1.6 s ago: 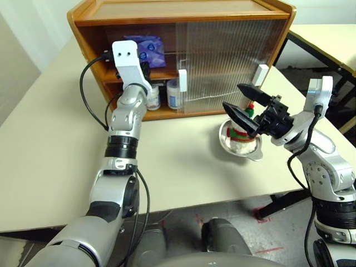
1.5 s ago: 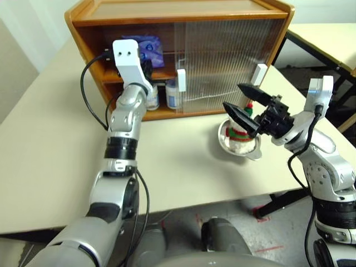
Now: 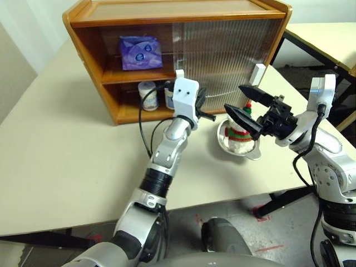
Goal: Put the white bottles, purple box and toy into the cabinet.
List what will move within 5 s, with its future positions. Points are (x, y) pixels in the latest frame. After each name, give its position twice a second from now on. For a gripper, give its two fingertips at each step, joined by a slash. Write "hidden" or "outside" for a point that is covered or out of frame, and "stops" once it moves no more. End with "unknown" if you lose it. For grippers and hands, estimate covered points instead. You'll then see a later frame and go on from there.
ribbed glass sliding door: (217, 66) (217, 66) (217, 66) (207, 66) (196, 67) (183, 68) (169, 69) (155, 70) (150, 70) (144, 70) (140, 70)
ribbed glass sliding door: (223, 66) (223, 66) (223, 66) (221, 66) (218, 66) (219, 66) (222, 66) (226, 66) (230, 67) (226, 67) (223, 66)
left gripper: (189, 83)/(205, 88) (186, 83)/(197, 87) (183, 83)/(189, 85) (173, 83)/(179, 84) (162, 82)/(169, 83) (151, 83)/(157, 84) (137, 84)/(143, 86) (125, 84)/(133, 85) (123, 80)/(133, 81) (163, 65)/(180, 75) (159, 71)/(172, 88)
right gripper: (224, 104)/(239, 86) (224, 104)/(239, 85) (225, 103)/(239, 85) (224, 102)/(239, 84) (224, 101)/(238, 82) (224, 101)/(237, 83) (223, 101)/(237, 82) (222, 100)/(236, 82) (222, 101)/(235, 82) (230, 97)/(243, 82) (262, 84)/(268, 80)

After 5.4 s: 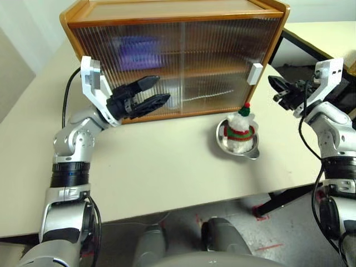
ribbed glass sliding door: (139, 71) (139, 71) (139, 71) (139, 71) (139, 71) (141, 70) (142, 70) (141, 70) (136, 71) (130, 73) (132, 73)
ribbed glass sliding door: (221, 66) (221, 66) (221, 66) (207, 66) (191, 67) (174, 68) (160, 69) (154, 69) (149, 70) (143, 72) (145, 71)
white plush toy with green sweater: (239, 131) (239, 131) (239, 131) (239, 131) (239, 131) (240, 131) (241, 131) (241, 131) (238, 130) (232, 128) (231, 127)
left gripper: (160, 77)/(171, 95) (162, 77)/(173, 95) (163, 77)/(175, 94) (161, 78)/(174, 95) (158, 80)/(171, 96) (157, 81)/(170, 96) (157, 81)/(170, 97) (162, 79)/(175, 95) (171, 77)/(183, 93) (172, 79)/(184, 94) (166, 79)/(179, 94)
right gripper: (269, 79)/(269, 76) (264, 77)/(264, 74) (260, 76)/(261, 74) (245, 79)/(246, 77) (228, 79)/(229, 77) (211, 80)/(213, 78) (198, 80)/(200, 77) (205, 73)/(209, 70) (225, 78)/(239, 71) (231, 104)/(252, 94) (227, 117)/(245, 109)

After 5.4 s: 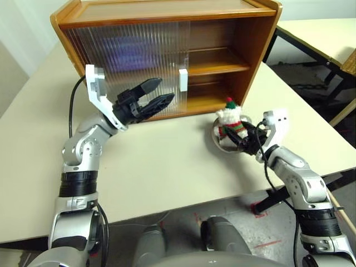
ribbed glass sliding door: (133, 72) (133, 72) (133, 72) (133, 72) (141, 70) (152, 69) (157, 69) (153, 69) (145, 70) stops
ribbed glass sliding door: (147, 71) (147, 71) (147, 71) (147, 71) (154, 69) (165, 68) (171, 68) (166, 68) (159, 69) (155, 69) (156, 69)
white plush toy with green sweater: (231, 126) (231, 118) (236, 68) (230, 44) (221, 43) (221, 46) (224, 48) (220, 47) (211, 49) stops
steel bowl with handles: (233, 133) (229, 130) (229, 131) (230, 131) (235, 132) (243, 134) (246, 135) (244, 135) (238, 133) stops
left gripper: (162, 79)/(175, 94) (165, 78)/(177, 93) (167, 78)/(180, 93) (164, 78)/(176, 94) (157, 82)/(171, 97) (147, 83)/(163, 97) (144, 83)/(161, 98) (155, 85)/(170, 100) (161, 86)/(175, 101) (165, 87)/(178, 102) (164, 88)/(177, 103)
right gripper: (224, 127)/(240, 121) (231, 116)/(239, 113) (238, 67)/(245, 63) (232, 41)/(239, 38) (223, 41)/(230, 38) (221, 43)/(229, 40) (221, 47)/(236, 41) (222, 43)/(242, 36) (233, 55)/(247, 49) (251, 87)/(253, 79) (273, 114)/(274, 102)

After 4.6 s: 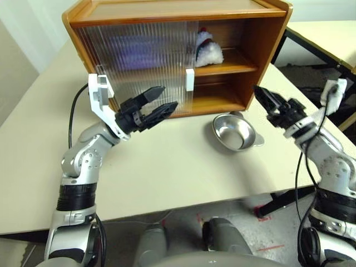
ribbed glass sliding door: (141, 70) (142, 70) (142, 70) (143, 70) (144, 70) (145, 70) (144, 70) (144, 70) (150, 70) (164, 68) (160, 68)
ribbed glass sliding door: (154, 69) (155, 69) (155, 69) (157, 69) (158, 69) (159, 69) (158, 69) (158, 69) (164, 68) (178, 68) (174, 68)
white plush toy with green sweater: (207, 50) (209, 50) (209, 50) (210, 50) (211, 50) (211, 50) (211, 50) (211, 50) (219, 50) (233, 51) (228, 50)
steel bowl with handles: (234, 132) (235, 132) (235, 133) (236, 133) (236, 132) (238, 127) (232, 110) (225, 94) (220, 89) (221, 93) (219, 93)
left gripper: (165, 87)/(178, 102) (163, 88)/(176, 103) (162, 87)/(174, 103) (160, 87)/(173, 102) (158, 86)/(172, 101) (157, 85)/(171, 100) (156, 84)/(170, 100) (154, 84)/(168, 100) (147, 86)/(162, 102) (141, 86)/(159, 101) (152, 83)/(167, 98)
right gripper: (255, 93)/(254, 85) (272, 121)/(274, 108) (265, 144)/(268, 130) (260, 145)/(261, 131) (260, 140)/(261, 131) (263, 132)/(263, 127) (255, 116)/(255, 111) (246, 99)/(247, 95) (239, 95)/(240, 91) (237, 97)/(240, 92) (244, 100)/(250, 86)

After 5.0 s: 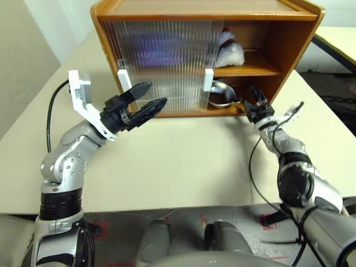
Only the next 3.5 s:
ribbed glass sliding door: (160, 68) (145, 70) (144, 70) (149, 70) (152, 70) (153, 70) (149, 70) (149, 70)
ribbed glass sliding door: (174, 68) (159, 69) (158, 69) (165, 69) (173, 69) (192, 68) (219, 67) (234, 67)
white plush toy with green sweater: (228, 50) (212, 50) (211, 50) (218, 50) (221, 50) (221, 51) (217, 50) (217, 50)
steel bowl with handles: (219, 93) (207, 93) (207, 93) (212, 93) (215, 93) (216, 93) (211, 93) (211, 93)
left gripper: (152, 83)/(167, 98) (158, 83)/(172, 99) (154, 85)/(168, 101) (145, 89)/(161, 105) (144, 88)/(160, 104) (147, 87)/(162, 102) (149, 85)/(164, 101) (150, 87)/(164, 102)
right gripper: (244, 100)/(250, 86) (229, 119)/(232, 109) (196, 113)/(200, 108) (182, 90)/(183, 88) (194, 82)/(196, 80) (216, 78)/(219, 77) (244, 78)/(248, 77) (259, 77)/(263, 76)

